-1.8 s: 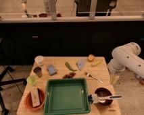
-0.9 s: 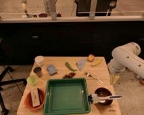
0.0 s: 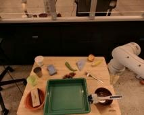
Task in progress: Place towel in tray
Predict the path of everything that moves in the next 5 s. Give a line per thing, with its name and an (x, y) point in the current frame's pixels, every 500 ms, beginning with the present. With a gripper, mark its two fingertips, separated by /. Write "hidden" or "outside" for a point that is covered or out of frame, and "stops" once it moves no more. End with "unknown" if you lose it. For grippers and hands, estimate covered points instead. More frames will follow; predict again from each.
robot's right gripper: (111, 84)/(107, 68) (109, 82)/(105, 65) (100, 78)/(96, 62) (97, 77)/(93, 62) (97, 77)/(93, 62) (90, 74)/(87, 58) (83, 68)/(80, 53) (80, 65)/(76, 51) (77, 66)/(73, 52) (76, 66)/(72, 53) (76, 66)/(72, 53)

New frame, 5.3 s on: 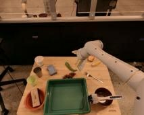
robot's right gripper: (76, 66)/(72, 53) (76, 67)/(72, 54) (76, 68)/(72, 56) (77, 68)/(74, 57) (78, 69)/(75, 58) (78, 69)/(75, 58) (78, 70)/(75, 58) (79, 70)/(77, 59) (80, 70)/(79, 61) (80, 67)/(80, 64) (80, 65)/(79, 64)

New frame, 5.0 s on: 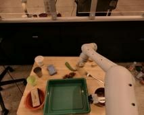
light blue towel: (81, 64) (77, 64) (73, 63) (70, 64) (69, 65) (68, 68) (68, 75) (71, 78) (75, 83) (75, 87) (75, 87)
robot's right gripper: (80, 65)/(79, 64) (78, 62)/(78, 62) (72, 64)/(72, 63) (68, 67)/(68, 66) (68, 67)/(68, 66) (66, 69)/(66, 68) (67, 76)/(67, 76) (71, 79)/(71, 78) (75, 85)/(74, 84) (75, 88)/(75, 87) (75, 88)/(75, 88)

